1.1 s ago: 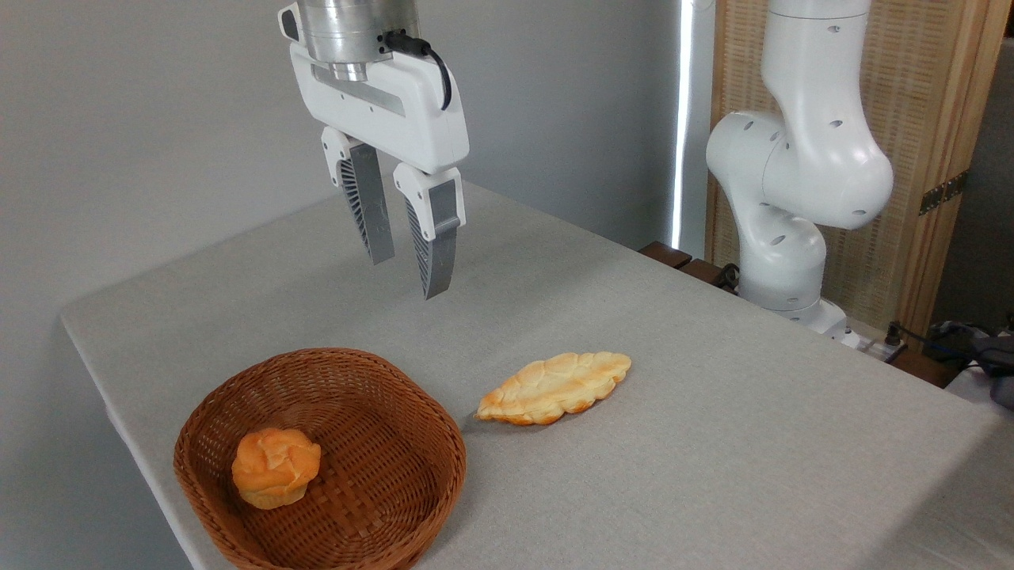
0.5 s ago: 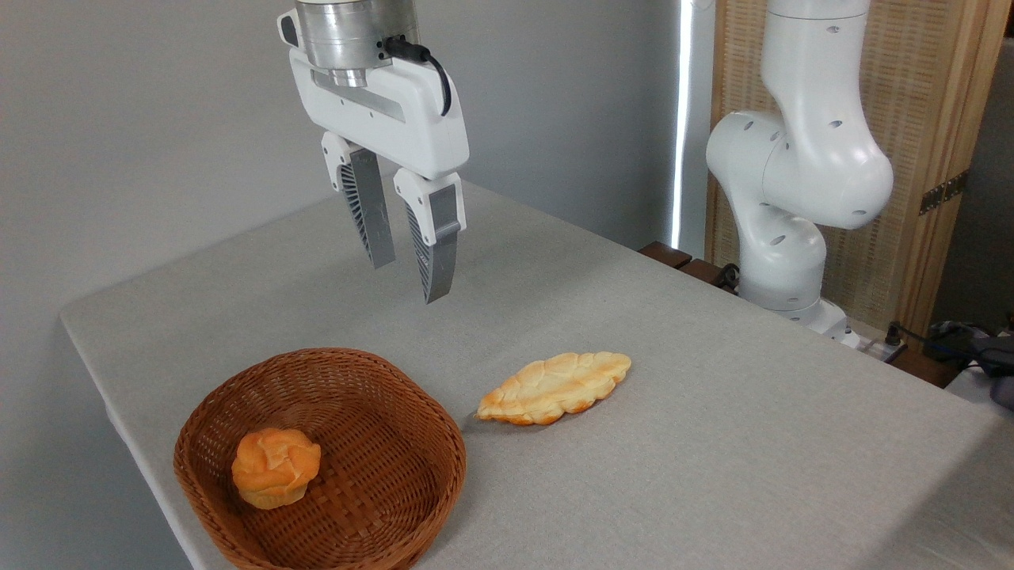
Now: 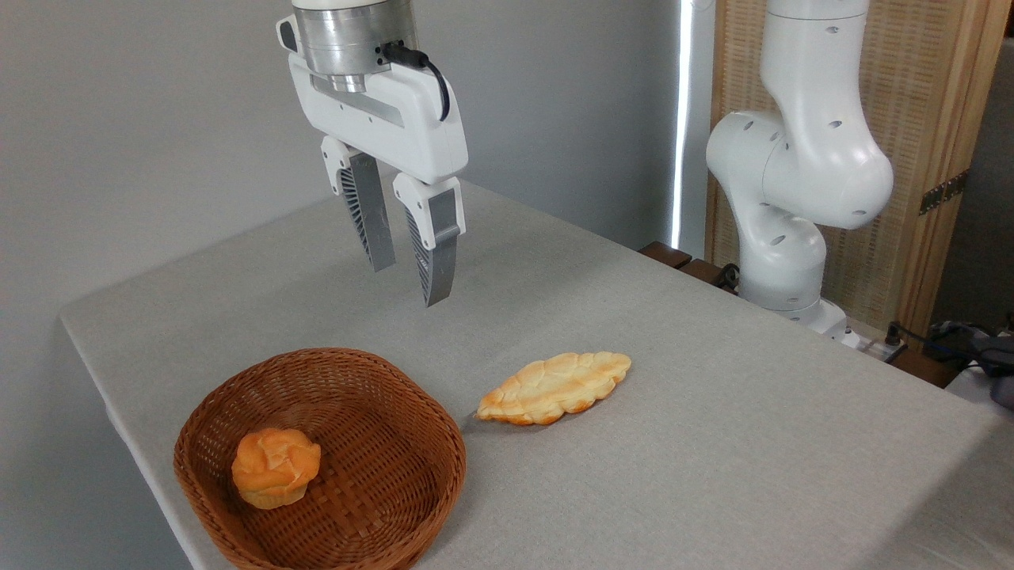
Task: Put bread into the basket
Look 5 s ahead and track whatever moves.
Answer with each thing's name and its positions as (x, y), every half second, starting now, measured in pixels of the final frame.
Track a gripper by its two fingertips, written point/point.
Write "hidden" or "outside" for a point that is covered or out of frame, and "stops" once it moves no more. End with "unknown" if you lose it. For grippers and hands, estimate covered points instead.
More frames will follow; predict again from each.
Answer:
white gripper with grey fingers: (385, 268)/(437, 302) (399, 274)/(453, 307) (446, 285)/(490, 322) (498, 311)/(533, 349) (536, 330)/(569, 371) (554, 347)/(587, 387) (567, 362)/(598, 402) (557, 366)/(588, 407) (551, 369)/(580, 412) (543, 367)/(569, 407) (548, 372)/(562, 394)

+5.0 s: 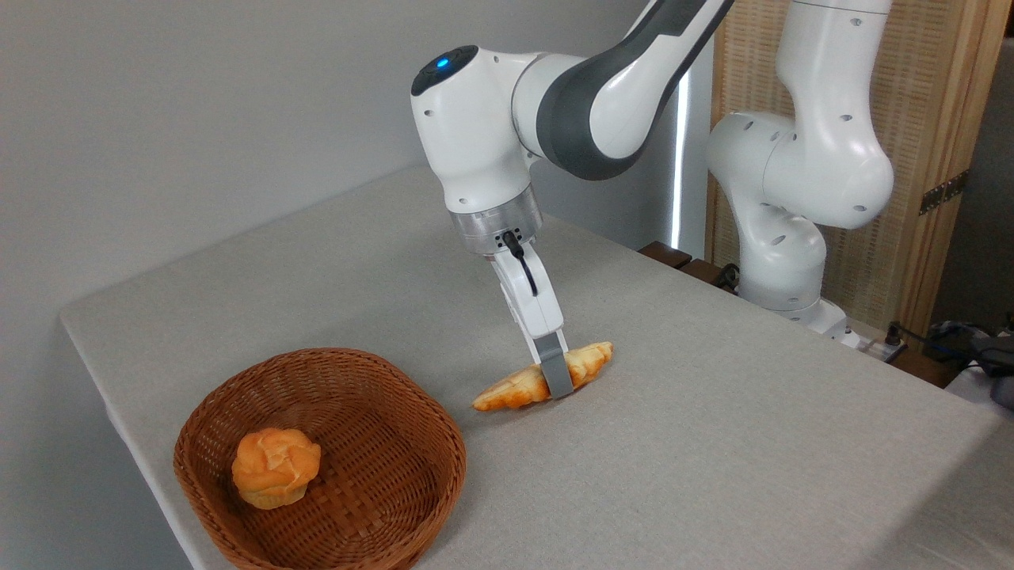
leaf-shaped golden bread: (543, 378) (531, 374) (474, 298) (337, 355) (316, 388) (313, 402) (314, 406) (349, 483) (359, 503) stops
white gripper with grey fingers: (548, 372)/(562, 394) (535, 366)/(550, 389) (480, 290)/(494, 314) (349, 345)/(368, 374) (327, 378)/(348, 408) (321, 385)/(349, 425) (319, 385)/(353, 429) (315, 382)/(356, 433) (344, 325)/(394, 370) (374, 269)/(430, 306) (372, 266)/(428, 300)

